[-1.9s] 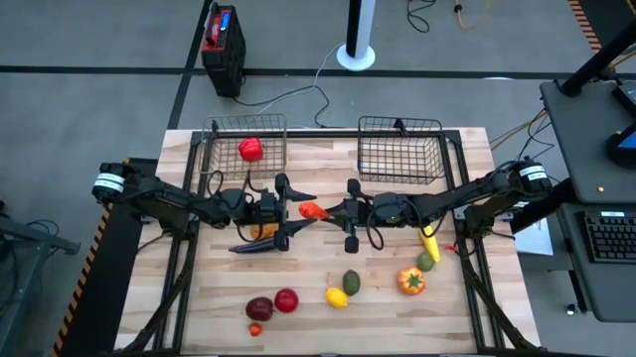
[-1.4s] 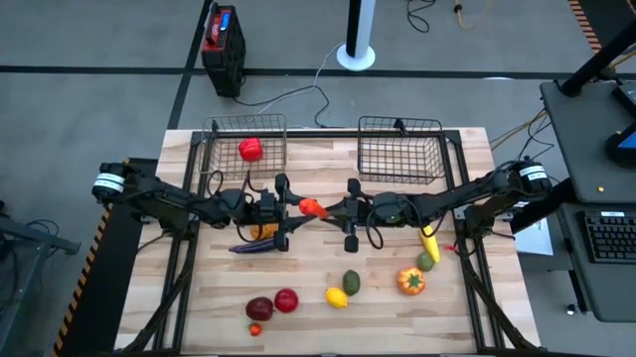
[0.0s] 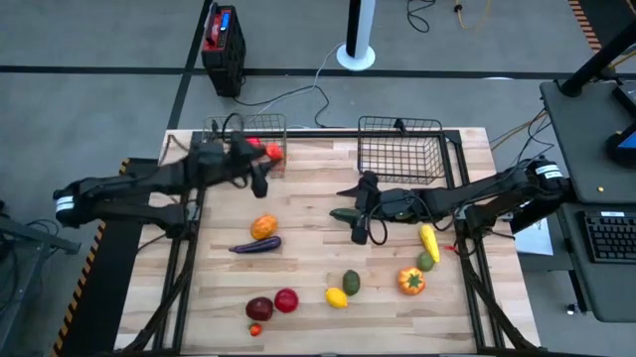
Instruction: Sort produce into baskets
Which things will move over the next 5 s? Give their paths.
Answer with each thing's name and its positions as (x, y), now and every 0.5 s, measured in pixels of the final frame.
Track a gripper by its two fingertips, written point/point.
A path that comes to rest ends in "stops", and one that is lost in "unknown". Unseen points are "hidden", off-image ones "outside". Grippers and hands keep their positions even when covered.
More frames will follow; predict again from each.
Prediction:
orange carrot: (264, 153) (246, 142) (241, 152) (239, 154) (238, 155) (243, 152) (252, 151) (252, 151) (252, 157) stops
robot's left gripper: (275, 149)/(280, 157) (255, 135)/(259, 143) (248, 146)/(250, 154) (246, 150)/(247, 158) (248, 152)/(249, 159) (255, 150)/(256, 157) (263, 147)/(263, 155) (261, 148)/(262, 156) (260, 156)/(261, 163) stops

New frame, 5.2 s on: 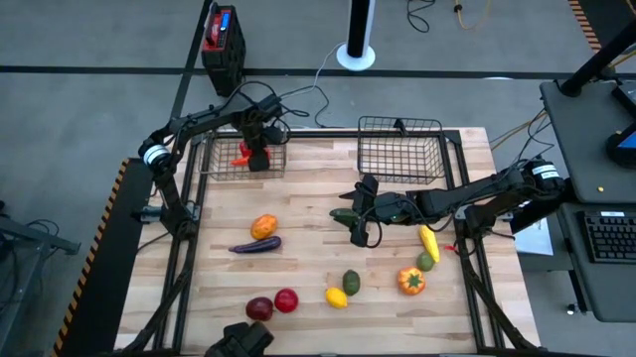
robot's left gripper: (261, 155)/(262, 163) (260, 153)/(261, 162) (259, 150)/(261, 162) (266, 143)/(271, 155) (274, 170)/(278, 184) (277, 181)/(282, 196) (282, 180)/(287, 195) (310, 204)/(312, 219) (333, 240)/(333, 241) (345, 255)/(345, 255) (346, 272)/(346, 272)
robot's right gripper: (334, 218)/(339, 198) (334, 218)/(339, 198) (334, 218)/(339, 197) (334, 218)/(339, 198) (336, 220)/(342, 200) (375, 235)/(385, 220) (403, 275)/(412, 255) (426, 287)/(439, 271) (435, 290)/(450, 281) (434, 286)/(442, 281) (421, 288)/(427, 284)

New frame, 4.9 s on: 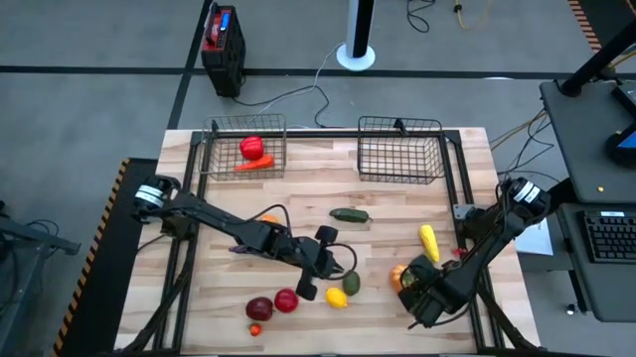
orange ribbed tomato: (403, 278) (403, 279) (402, 279) (403, 279) (402, 277) (399, 275) (396, 274) (395, 274) stops
robot's left gripper: (343, 271)/(343, 271) (363, 279)/(363, 279) (375, 284)/(375, 284) (380, 283)/(380, 283) (380, 280)/(380, 280) (376, 282)/(376, 282) (377, 279)/(377, 279) (380, 272)/(380, 272) stops
robot's right gripper: (420, 288)/(426, 284) (424, 283)/(431, 279) (412, 281)/(427, 272) (409, 288)/(427, 280) (401, 284)/(418, 277) (399, 281)/(414, 274) (395, 279)/(409, 272) (394, 278)/(408, 271) (390, 277)/(403, 270) stops

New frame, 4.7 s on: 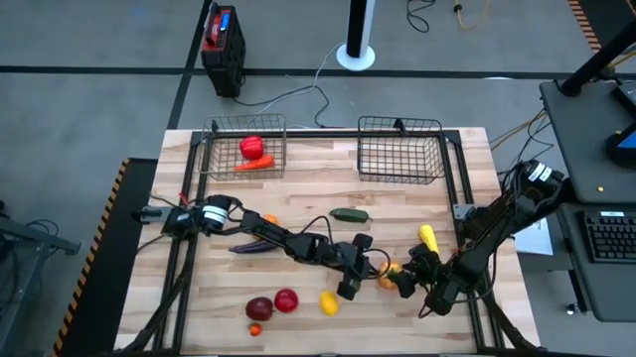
orange ribbed tomato: (391, 276) (390, 275) (390, 275) (386, 270) (382, 264) (377, 244) (370, 201) (380, 148) (384, 149) (389, 149) (391, 151)
robot's left gripper: (378, 273)/(378, 273) (378, 273)/(378, 273) (379, 269)/(379, 269) (377, 264)/(377, 264) (367, 257)/(367, 257) (331, 247)/(331, 247) (322, 258)/(322, 258) (322, 258)/(322, 258) (322, 251)/(322, 251) stops
robot's right gripper: (389, 277)/(402, 267) (390, 274)/(400, 267) (390, 274)/(400, 267) (388, 273)/(398, 266) (387, 270)/(396, 264) (374, 246)/(383, 239) (371, 198)/(380, 193) (380, 147)/(392, 144) (381, 138)/(394, 137) (382, 147)/(395, 145) (389, 149)/(403, 147)

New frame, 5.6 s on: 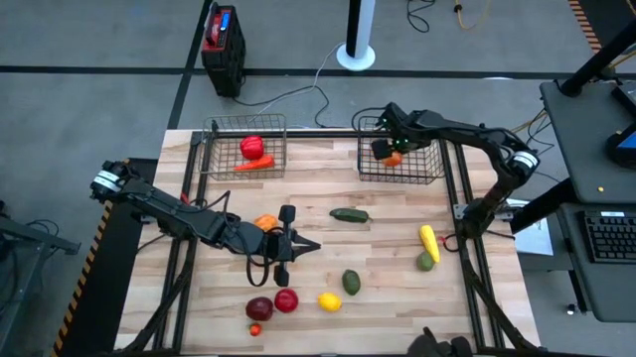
robot's left gripper: (320, 247)/(320, 247) (320, 247)/(320, 247) (320, 247)/(320, 247) (318, 247)/(318, 247) (316, 248)/(316, 248) (303, 246)/(303, 246) stops
robot's right gripper: (386, 152)/(400, 149) (386, 154)/(401, 149) (386, 153)/(402, 148) (383, 142)/(399, 137) (363, 220)/(373, 209) (361, 265)/(374, 256) (350, 283)/(367, 273) (347, 284)/(364, 273) (345, 284)/(362, 272) (345, 288)/(361, 275) (346, 287)/(357, 277)

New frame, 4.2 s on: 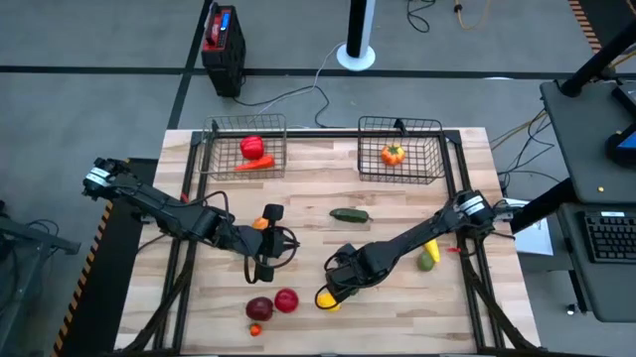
dark green avocado: (351, 283) (351, 282) (351, 281) hidden hidden (414, 148) (426, 152) (427, 152) (423, 153) (418, 153) (416, 155)
robot's right gripper: (345, 286)/(362, 274) (345, 287)/(360, 276) (348, 280)/(359, 270) (345, 225)/(357, 217) (375, 170)/(388, 162) (405, 147)/(419, 141) (423, 158)/(436, 152) (423, 155)/(436, 149) (421, 155)/(433, 149) (410, 155)/(423, 149) (411, 155)/(423, 149)

